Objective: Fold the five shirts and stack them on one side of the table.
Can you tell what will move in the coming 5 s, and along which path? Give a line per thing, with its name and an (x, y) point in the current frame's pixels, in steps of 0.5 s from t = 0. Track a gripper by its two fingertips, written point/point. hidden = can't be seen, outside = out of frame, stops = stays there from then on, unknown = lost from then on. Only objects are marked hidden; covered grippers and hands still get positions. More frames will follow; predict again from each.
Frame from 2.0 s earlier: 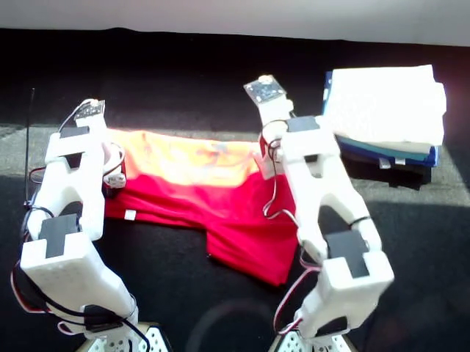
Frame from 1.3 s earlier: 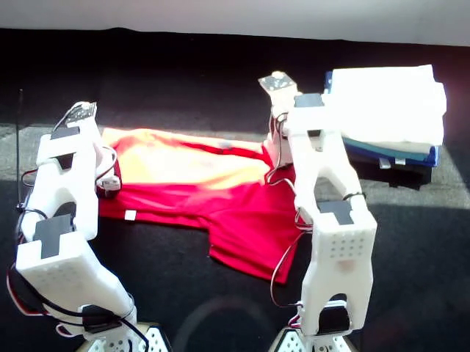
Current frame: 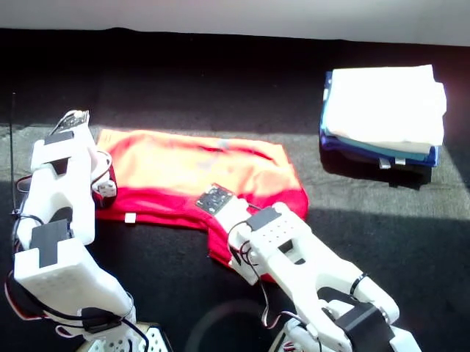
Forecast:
left gripper: (97, 201)/(103, 200) (86, 175)/(93, 173) (79, 137)/(90, 134) (94, 132)/(106, 129) (101, 137)/(111, 135) (95, 139)/(105, 137) (83, 134)/(94, 131) (99, 137)/(109, 134) (92, 138)/(102, 134) (76, 135)/(86, 130) (72, 137)/(82, 133)
right gripper: (245, 259)/(252, 253) (248, 247)/(258, 239) (255, 247)/(265, 238) (255, 254)/(264, 246) (252, 254)/(263, 245) (247, 257)/(259, 248) (240, 268)/(250, 258) (238, 272)/(249, 261) (240, 274)/(251, 263) (241, 276)/(252, 265) (242, 278)/(251, 267)

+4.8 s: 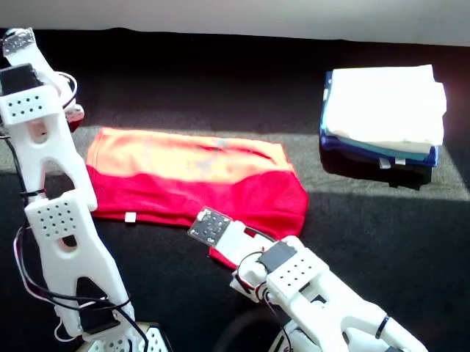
red shirt: (206, 192) (206, 192) (206, 192) (204, 197) (201, 190) (197, 183) stops
left gripper: (67, 131)/(76, 127) (81, 145)/(91, 142) (95, 159)/(106, 157) (107, 178)/(115, 177) (109, 183)/(116, 181) stops
right gripper: (242, 277)/(252, 266) (242, 280)/(251, 269) (243, 283)/(250, 272) (247, 279)/(251, 272) (265, 230)/(270, 226) (263, 186)/(269, 182) (269, 170)/(276, 166) (278, 197)/(285, 193) (288, 211)/(295, 208) (299, 226)/(305, 223) (265, 213)/(272, 208)

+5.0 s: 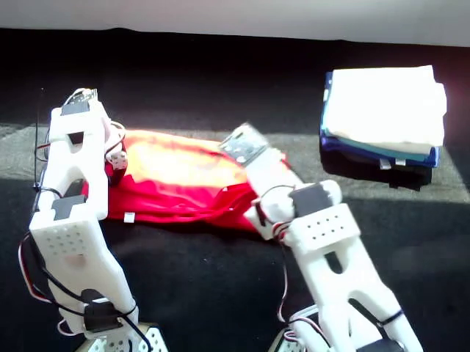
red shirt: (195, 186) (195, 186) (195, 186) (195, 186) (195, 186) (195, 186) (179, 187) (121, 192) (152, 186) (168, 185) (174, 187)
left gripper: (109, 183)/(116, 181) (109, 183)/(116, 181) (100, 179)/(112, 175) (91, 176)/(108, 169) (82, 172)/(104, 163) (91, 168)/(107, 163) (80, 169)/(87, 167) (20, 177)/(27, 174) (104, 163)/(111, 162) (154, 155)/(161, 155) (179, 152)/(188, 153)
right gripper: (265, 213)/(272, 208) (230, 195)/(236, 191) (241, 189)/(248, 185) (252, 183)/(259, 178) (264, 177)/(270, 172) (296, 176)/(304, 171) (338, 188)/(346, 184) (328, 225)/(336, 222) (328, 248)/(336, 246) (329, 256)/(336, 255) (330, 255)/(337, 254)

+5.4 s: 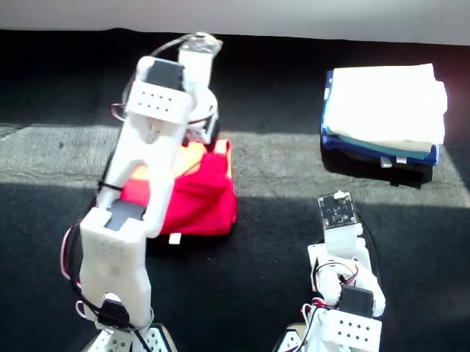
left gripper: (200, 150)/(210, 151) (205, 183)/(214, 185) (200, 202)/(208, 204) (168, 174)/(176, 176) (187, 203)/(194, 205) (205, 207)/(212, 209) (209, 191)/(217, 193) (214, 175)/(221, 177) (204, 166)/(211, 168) (169, 162)/(177, 162) (128, 159)/(136, 158)

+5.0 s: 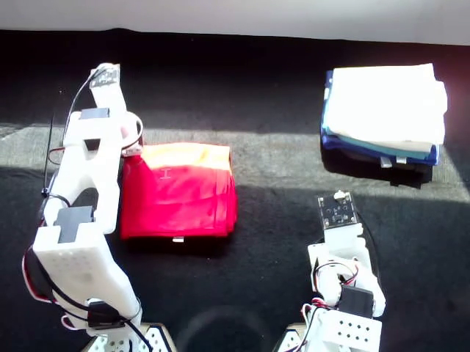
red shirt: (178, 191) (178, 191) (178, 191) (178, 191) (178, 190) (178, 189) (208, 161) (257, 107) (335, 67) (390, 81) (394, 88)
left gripper: (128, 159)/(136, 158) (98, 171)/(105, 170) (71, 184)/(78, 182) (62, 201)/(70, 197) (55, 214)/(63, 210) (56, 215)/(64, 210) (59, 219)/(67, 215) (62, 223)/(69, 219) stops
right gripper: (330, 254)/(338, 253) (322, 227)/(339, 227) (303, 201)/(327, 201) (238, 182)/(264, 182) (187, 168)/(212, 168) (192, 182)/(203, 182) (229, 149)/(236, 148) (290, 93)/(297, 91) (374, 57)/(382, 57) (426, 74)/(433, 76) (427, 79)/(435, 81)

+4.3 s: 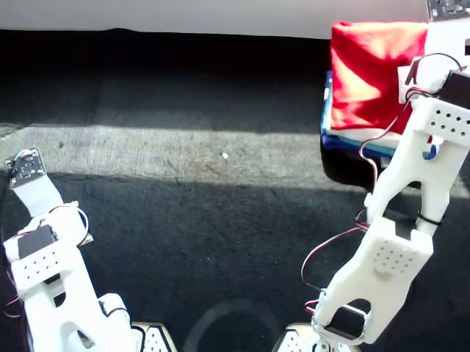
red shirt: (389, 78) (392, 86) (395, 93) (397, 97) (397, 98) (397, 99) (397, 99) (397, 99) (397, 99) (393, 100) (391, 100)
left gripper: (62, 223)/(69, 219) (62, 223)/(69, 219) (62, 223)/(69, 219) (62, 223)/(69, 219) (62, 223)/(69, 219) (62, 223)/(69, 219) (62, 223)/(69, 219) (62, 223)/(69, 219) (62, 223)/(69, 219) (61, 221)/(68, 217) (58, 212)/(66, 208)
right gripper: (425, 72)/(433, 73) (426, 77)/(434, 79) (427, 83)/(436, 85) (425, 84)/(435, 87) (418, 80)/(430, 83) (411, 76)/(426, 80) (383, 86)/(397, 87) (350, 96)/(364, 95) (359, 85)/(372, 84) (363, 104)/(376, 103) (382, 76)/(398, 77)

